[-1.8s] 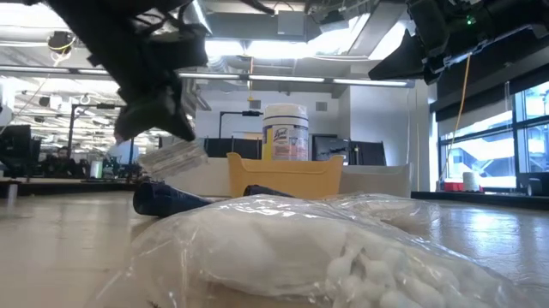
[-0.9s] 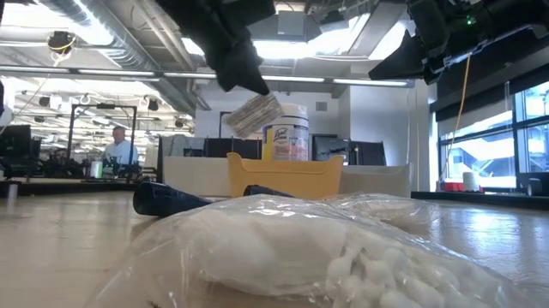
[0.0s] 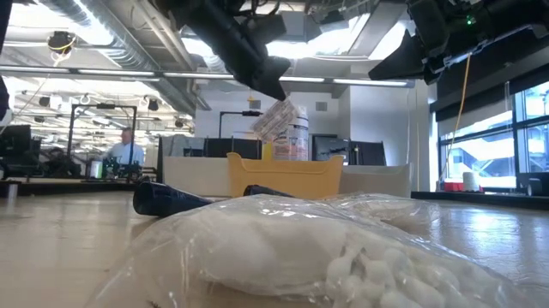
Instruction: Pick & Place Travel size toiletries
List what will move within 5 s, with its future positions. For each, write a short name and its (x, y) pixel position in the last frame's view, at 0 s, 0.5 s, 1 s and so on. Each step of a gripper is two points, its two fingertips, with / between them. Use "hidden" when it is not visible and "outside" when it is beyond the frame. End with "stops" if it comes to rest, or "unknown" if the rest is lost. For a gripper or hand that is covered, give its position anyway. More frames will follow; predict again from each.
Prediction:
small clear printed packet: (275, 121) (278, 146) hidden hidden hidden hidden hidden hidden hidden hidden hidden
robot's left gripper: (284, 98)/(284, 98) (287, 125)/(287, 125) (288, 151)/(288, 151) (290, 170)/(290, 170) (294, 167)/(298, 169) (294, 141)/(303, 146) (294, 94)/(303, 95) (284, 64)/(293, 62) (274, 39)/(281, 32) (249, 20)/(254, 10) (209, 17)/(208, 3)

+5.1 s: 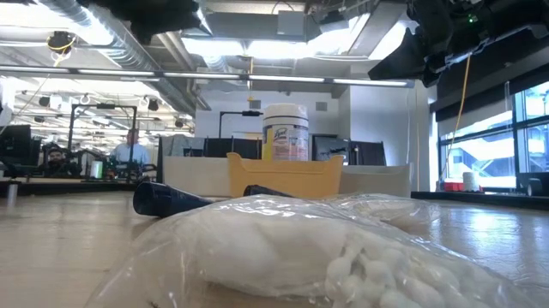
robot's left gripper: (201, 23)/(199, 9) (170, 45)/(163, 34) (151, 41)/(137, 30) (141, 58)/(127, 47) (133, 75)/(120, 65) stops
robot's right gripper: (368, 76)/(369, 77) (365, 71)/(366, 73) (354, 73)/(354, 74) (349, 106)/(349, 110) (355, 139)/(354, 151) (365, 164)/(358, 176) (356, 187)/(354, 193) (358, 194)/(357, 200) (359, 196)/(358, 200) (359, 198)/(359, 198) (360, 193)/(360, 193)

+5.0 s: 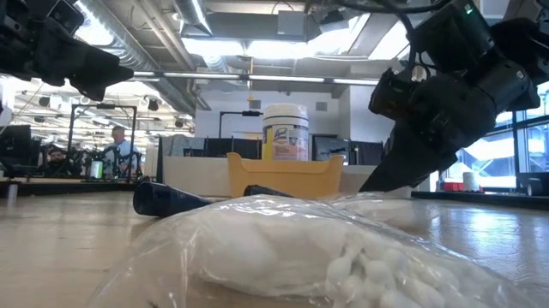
clear Vanity Pack bag: (376, 211) (326, 167) (323, 134) (324, 112) (343, 146) (363, 183) (372, 198) stops
robot's left gripper: (132, 75)/(119, 64) (137, 79)/(128, 69) (141, 85)/(139, 78) stops
robot's right gripper: (360, 193)/(360, 193) (348, 117)/(348, 117) (342, 71)/(342, 71) (341, 75)/(341, 75) (342, 76)/(342, 76) (352, 91)/(353, 92) (379, 127)/(380, 127) (401, 161)/(401, 161) (400, 180)/(403, 176) (395, 209)/(401, 203) (396, 210)/(398, 209)

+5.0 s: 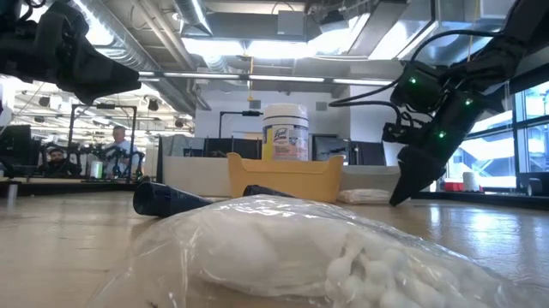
clear Vanity Pack bag: (370, 197) (372, 195) (376, 185) (356, 135) (349, 132) (356, 160) (362, 172) hidden hidden hidden hidden
robot's right gripper: (396, 210)/(398, 209) (397, 210)/(397, 210) (406, 197)/(406, 197) (377, 136)/(377, 136) (362, 133)/(362, 133) (369, 171)/(369, 171) (372, 178)/(372, 178) (370, 179)/(374, 177) (362, 148)/(368, 148) (357, 122)/(357, 123) (368, 127)/(368, 127)

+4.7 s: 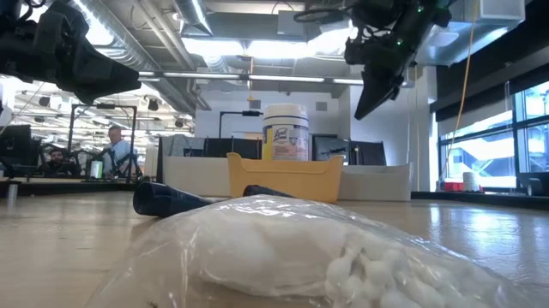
robot's left gripper: (141, 86)/(139, 78) (142, 82)/(140, 75) (142, 81)/(140, 75) (142, 79)/(139, 71) (144, 84)/(140, 77) (159, 81)/(153, 76) (181, 84)/(176, 80) (222, 112)/(217, 112) (229, 157)/(218, 159) (232, 188)/(220, 192) (228, 199)/(214, 203)
robot's right gripper: (356, 119)/(356, 119) (389, 140)/(388, 140) (402, 113)/(402, 113) (418, 89)/(418, 90) (418, 84)/(417, 86) stops

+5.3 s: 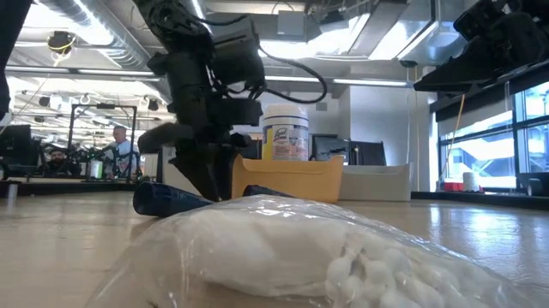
small white packet: hidden hidden hidden (193, 187) (214, 169) (248, 151) (281, 134) (287, 157) hidden hidden hidden
robot's left gripper: (225, 202)/(215, 205) (221, 209)/(215, 211) (218, 209)/(218, 209) (222, 189)/(222, 189) (251, 165)/(251, 165) (300, 125)/(300, 125) (314, 110)/(314, 110) (310, 140)/(310, 140) (303, 174)/(303, 175) (305, 165)/(308, 169) (301, 150)/(303, 152)

